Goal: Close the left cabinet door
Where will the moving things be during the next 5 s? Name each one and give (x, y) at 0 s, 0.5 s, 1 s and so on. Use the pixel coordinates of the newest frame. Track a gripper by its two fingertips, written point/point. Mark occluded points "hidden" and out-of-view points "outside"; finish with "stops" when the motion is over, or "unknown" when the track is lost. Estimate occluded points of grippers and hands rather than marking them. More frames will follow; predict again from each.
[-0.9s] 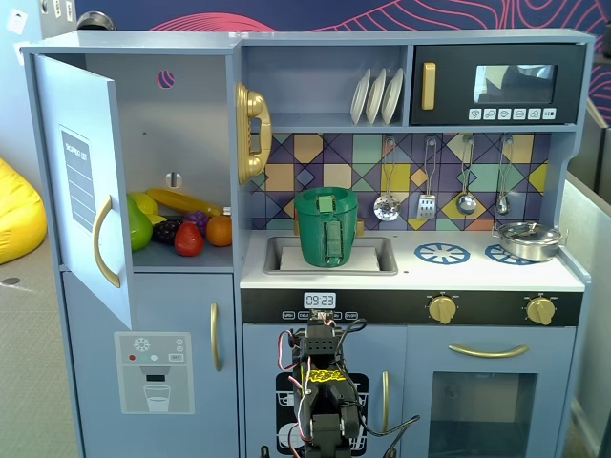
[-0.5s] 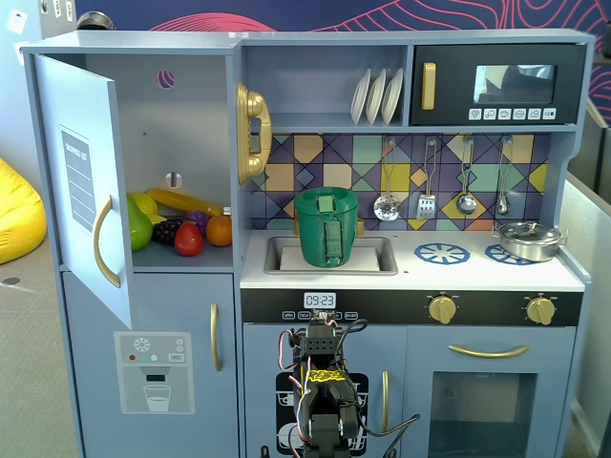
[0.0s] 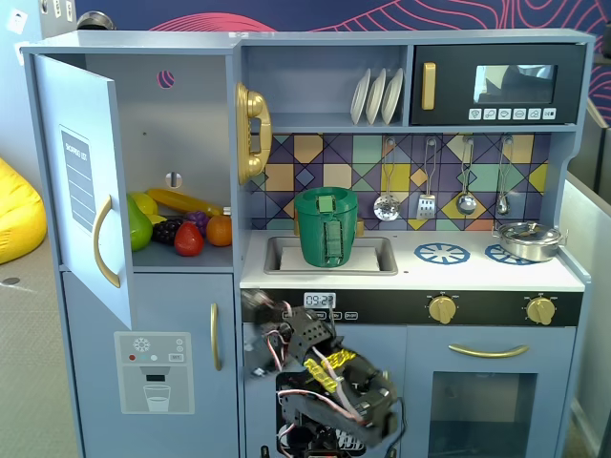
blue cabinet door with shopping list: (85, 181) (85, 181) (85, 181) (85, 181) (112, 172) (134, 164) stops
black robot gripper: (245, 347)/(248, 365) (135, 345)/(135, 362) (69, 333)/(70, 352) (50, 325)/(50, 343) (112, 285)/(115, 298) (166, 251)/(171, 262) (189, 255)/(193, 268) (239, 286)/(241, 302) (290, 323)/(291, 339) (321, 345)/(321, 362) (321, 345)/(321, 362)

